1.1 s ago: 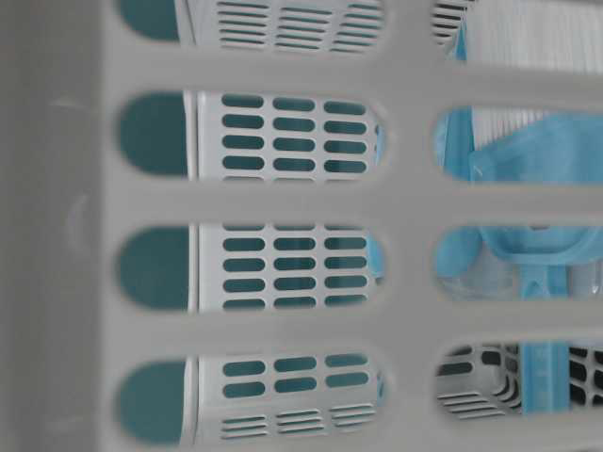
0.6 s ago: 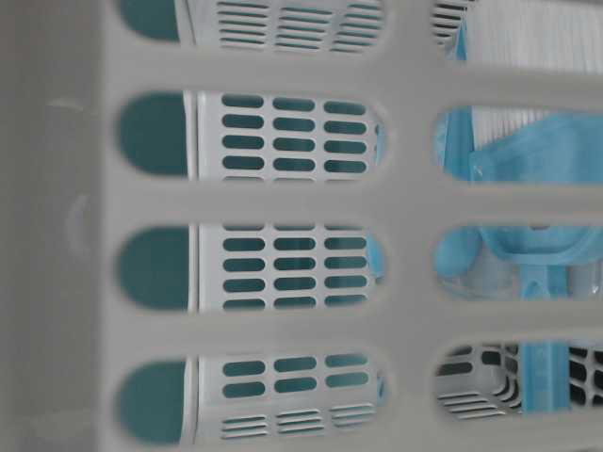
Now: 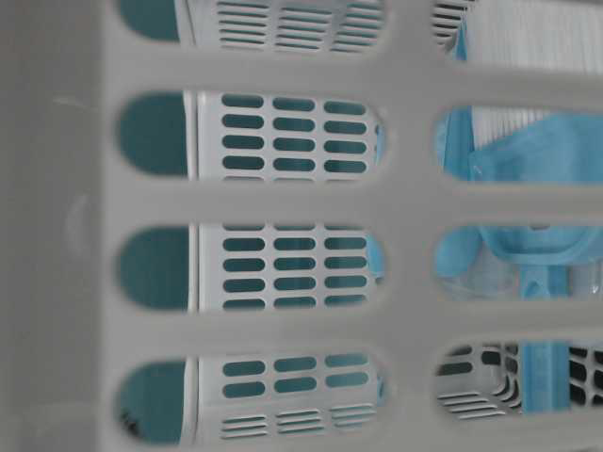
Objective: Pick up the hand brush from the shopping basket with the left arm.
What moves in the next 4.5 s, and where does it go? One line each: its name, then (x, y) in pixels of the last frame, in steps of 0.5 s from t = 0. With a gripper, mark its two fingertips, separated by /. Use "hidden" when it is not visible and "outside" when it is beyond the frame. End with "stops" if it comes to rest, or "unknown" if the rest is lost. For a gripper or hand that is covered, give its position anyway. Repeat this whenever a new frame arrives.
blue hand brush: (544, 174) (544, 174) (544, 174) (544, 174) (543, 174) (502, 160) (328, 99) hidden hidden hidden
black gripper: (127, 415)/(138, 428) (316, 373)/(322, 392) (488, 366)/(496, 384) (594, 369)/(601, 390) (601, 359)/(601, 387) (568, 344)/(568, 359) (402, 277)/(405, 290) outside outside outside

